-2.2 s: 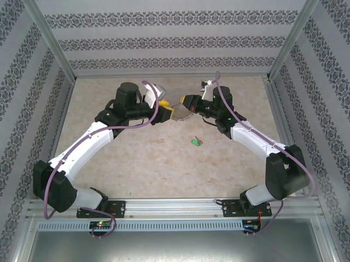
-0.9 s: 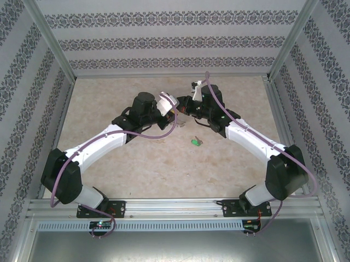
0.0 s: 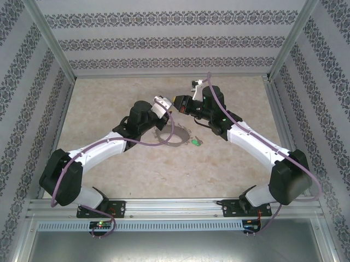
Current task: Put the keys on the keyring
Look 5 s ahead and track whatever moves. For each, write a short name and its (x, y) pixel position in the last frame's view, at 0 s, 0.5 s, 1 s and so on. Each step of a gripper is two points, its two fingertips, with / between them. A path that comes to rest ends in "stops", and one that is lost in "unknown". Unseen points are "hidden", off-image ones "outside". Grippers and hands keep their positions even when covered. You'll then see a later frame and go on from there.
metal key holder with rings: (172, 134) (172, 135) (172, 135) (172, 135) (172, 135) (172, 135) (172, 135) (173, 135) (169, 131) (165, 127) (162, 123)
robot's left gripper: (170, 108)/(170, 109) (144, 100)/(157, 104) (129, 106)/(143, 103) (120, 111)/(133, 105) (120, 112)/(133, 105) (121, 113)/(133, 106) (120, 113)/(133, 106) (121, 113)/(133, 106) (130, 107)/(138, 104) (144, 104)/(148, 104) (160, 109)/(161, 110)
robot's right gripper: (172, 101)/(173, 101) (174, 110)/(180, 112) (160, 128)/(167, 129) (152, 138)/(159, 136) (156, 139)/(161, 135) (156, 139)/(160, 135) (157, 137)/(158, 135) (156, 135)/(157, 135) (158, 116)/(159, 116) (165, 113)/(165, 113) (168, 110)/(168, 109)

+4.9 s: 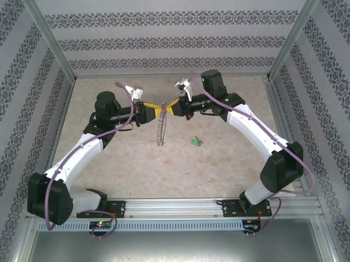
metal key holder with rings: (162, 124) (163, 122) (164, 119) (165, 117) (169, 118) (170, 118) (168, 117) (173, 128) (176, 134) stops
robot's left gripper: (159, 108)/(161, 110) (163, 108)/(163, 109) (167, 106)/(167, 107) (168, 104)/(168, 105) (168, 104)/(168, 104) (168, 103)/(169, 105) (168, 103)/(168, 103) (168, 101)/(168, 101) (165, 103)/(166, 103) (162, 108)/(171, 111) (159, 112)/(170, 113)
robot's right gripper: (167, 109)/(168, 109) (171, 107)/(171, 107) (170, 105)/(170, 104) (168, 105)/(168, 105) (168, 104)/(169, 104) (169, 104)/(169, 104) (170, 104)/(170, 104) (170, 103)/(171, 103) (174, 107)/(177, 106) (194, 111)/(201, 114) (191, 120)/(196, 122)

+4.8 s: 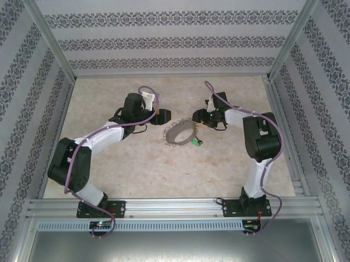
metal key holder with rings: (180, 132) (172, 135) (171, 136) (169, 137) (159, 143) (155, 145) (155, 145) (153, 144) stops
robot's left gripper: (161, 112)/(171, 114) (158, 111)/(169, 113) (156, 113)/(170, 115) (158, 119)/(173, 120) (153, 120)/(168, 120) (152, 129)/(167, 127) (151, 130)/(166, 127) (149, 127)/(164, 125) stops
robot's right gripper: (194, 119)/(201, 122) (179, 125)/(181, 126) (180, 118)/(187, 121) (183, 125)/(191, 128) (168, 136)/(174, 137) (174, 134)/(181, 135) (169, 145)/(176, 146) (166, 142)/(174, 143) (162, 125)/(170, 127) (168, 131)/(175, 133) (165, 133)/(172, 135)

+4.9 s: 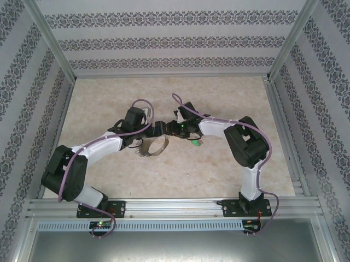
robot's left gripper: (149, 129)/(164, 128) (147, 127)/(163, 125) (147, 130)/(162, 128) (150, 130)/(164, 129) (160, 128)/(169, 130) (136, 124)/(151, 123) (131, 124)/(145, 121) (132, 124)/(146, 121) (141, 126)/(154, 123) (168, 124)/(173, 125) (169, 127)/(174, 129)
robot's right gripper: (165, 132)/(172, 134) (163, 132)/(170, 134) (160, 126)/(166, 128) (170, 126)/(177, 128) (180, 130)/(188, 132) (169, 138)/(179, 134) (165, 140)/(175, 134) (167, 134)/(176, 128) (176, 125)/(186, 122) (188, 125)/(198, 124) (189, 127)/(199, 127)

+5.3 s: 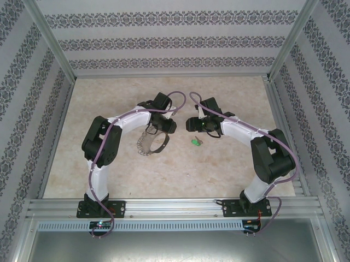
metal key holder with rings: (153, 139) (153, 139) (153, 139) (153, 139) (152, 142) (152, 144) (152, 144) (152, 144) (153, 142) (157, 137) (175, 131)
robot's left gripper: (168, 128)/(173, 130) (168, 128)/(173, 130) (167, 128)/(172, 130) (167, 129)/(172, 131) (168, 135)/(171, 136) (170, 133)/(173, 133) (154, 122)/(163, 123) (149, 122)/(158, 122) (148, 120)/(157, 121) (150, 118)/(159, 118) (153, 115)/(161, 116)
robot's right gripper: (189, 126)/(199, 126) (190, 126)/(200, 126) (190, 126)/(200, 126) (190, 125)/(199, 126) (190, 125)/(199, 126) (187, 127)/(196, 127) (174, 138)/(179, 138) (168, 140)/(173, 141) (169, 139)/(169, 139) (170, 131)/(171, 131) (175, 119)/(175, 119)

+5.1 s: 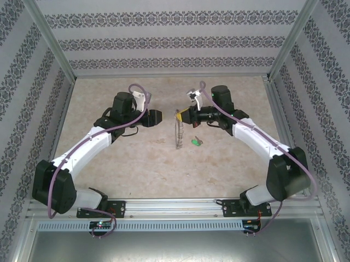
metal key holder with rings: (179, 129) (176, 122) (174, 119) (172, 119) (169, 119) (172, 119) (174, 121) (173, 128) (173, 136) stops
robot's left gripper: (154, 114)/(162, 115) (165, 101)/(168, 103) (167, 97)/(169, 100) (169, 97)/(170, 100) (172, 101)/(173, 103) (172, 101)/(172, 101) (173, 105)/(173, 105) (171, 115)/(172, 115) (172, 119)/(172, 119) (173, 120)/(173, 120) (172, 117)/(174, 120)
robot's right gripper: (177, 116)/(177, 116) (181, 103)/(181, 103) (179, 99)/(179, 99) (175, 101)/(175, 101) (173, 102)/(173, 102) (173, 101)/(173, 101) (183, 99)/(185, 95) (180, 112)/(182, 108) (178, 119)/(179, 117) (175, 123)/(176, 120) (175, 120)/(175, 120)

